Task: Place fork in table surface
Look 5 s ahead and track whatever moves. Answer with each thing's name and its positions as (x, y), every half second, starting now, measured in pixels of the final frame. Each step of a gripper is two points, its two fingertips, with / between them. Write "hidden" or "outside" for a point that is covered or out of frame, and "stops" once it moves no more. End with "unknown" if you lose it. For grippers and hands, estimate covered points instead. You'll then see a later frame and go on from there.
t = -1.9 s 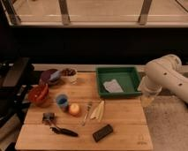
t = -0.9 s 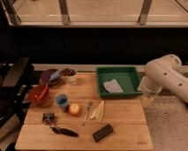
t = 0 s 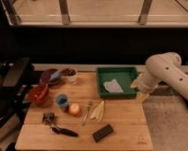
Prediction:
robot's right gripper: (138, 104)/(132, 87) (120, 100)/(112, 84) (99, 101)/(91, 86) (92, 104)/(82, 91) (92, 104)/(83, 92) (93, 104)/(84, 92) (92, 107)/(82, 96) (91, 112)/(80, 101) (90, 117)/(80, 107) (87, 115)/(82, 110) (85, 112)/(85, 111)

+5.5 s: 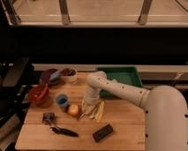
metal fork: (85, 112) (86, 105) (88, 97) (89, 90) (88, 86) (89, 91) (87, 100) (84, 109) (83, 115) (84, 115) (85, 116)
robot's right gripper: (86, 112)/(85, 112) (89, 108)/(88, 107) (91, 99)/(90, 98) (90, 89)/(89, 88) (89, 85)/(89, 84) (91, 91)/(90, 90) (88, 100)/(88, 100) (82, 111)/(81, 110) (85, 116)/(82, 113) (92, 122)/(82, 109) (92, 120)/(80, 105)

